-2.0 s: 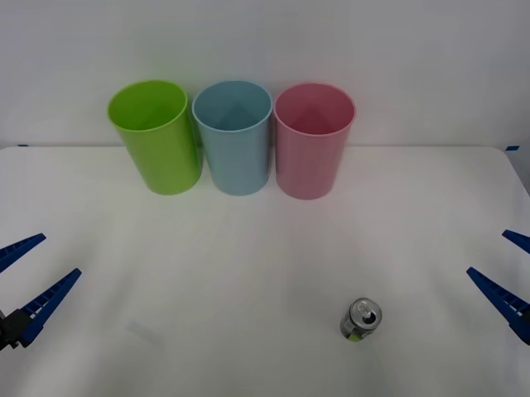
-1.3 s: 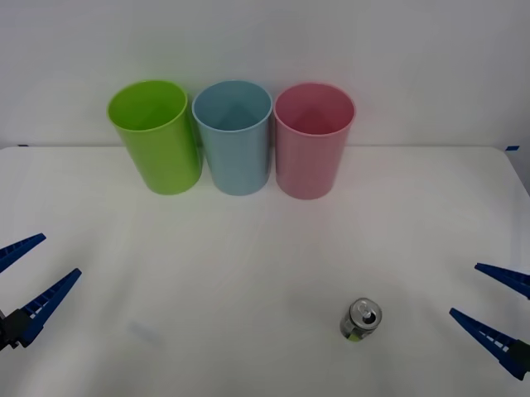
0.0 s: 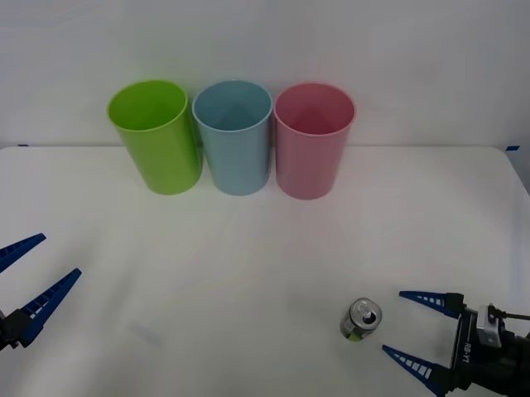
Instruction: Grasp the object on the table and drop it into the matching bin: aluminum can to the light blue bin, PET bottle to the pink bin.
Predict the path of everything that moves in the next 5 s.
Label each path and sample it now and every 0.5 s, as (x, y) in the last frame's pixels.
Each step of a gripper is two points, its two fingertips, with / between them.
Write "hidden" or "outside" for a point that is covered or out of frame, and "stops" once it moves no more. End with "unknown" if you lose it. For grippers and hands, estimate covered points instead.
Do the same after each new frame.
aluminum soda can: (361, 319) (361, 319) (361, 319) (361, 318) (363, 312) (362, 302) (371, 271) (369, 227) (356, 172) (332, 121) (289, 80)
robot's right gripper: (387, 344)/(403, 296) (361, 338)/(378, 291) (339, 335)/(357, 289) (336, 334)/(355, 287) (343, 315)/(348, 303) (345, 300)/(346, 298) (353, 267)/(355, 264) (349, 220)/(351, 218) (338, 167)/(340, 164) (311, 113)/(313, 111) (270, 70)/(273, 69)

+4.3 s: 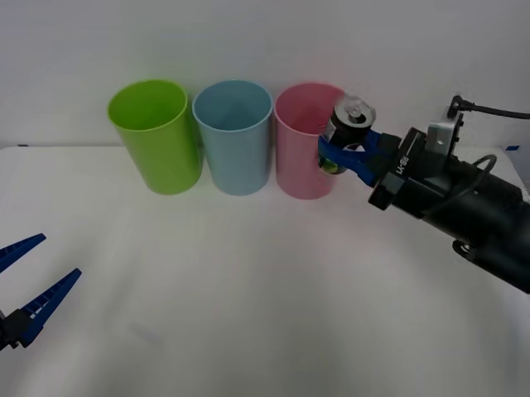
aluminum soda can: (346, 135) (303, 94) (265, 65) (244, 59) (239, 61) (237, 62) hidden hidden hidden hidden hidden
robot's right gripper: (324, 131)/(326, 128) (280, 79)/(283, 77) (251, 55)/(254, 54) (228, 50)/(230, 49) (225, 50)/(229, 48) (209, 58)/(245, 42) (219, 65)/(261, 43) (247, 98)/(287, 69) (288, 149)/(324, 117) (321, 205)/(355, 171) (353, 246)/(384, 209)

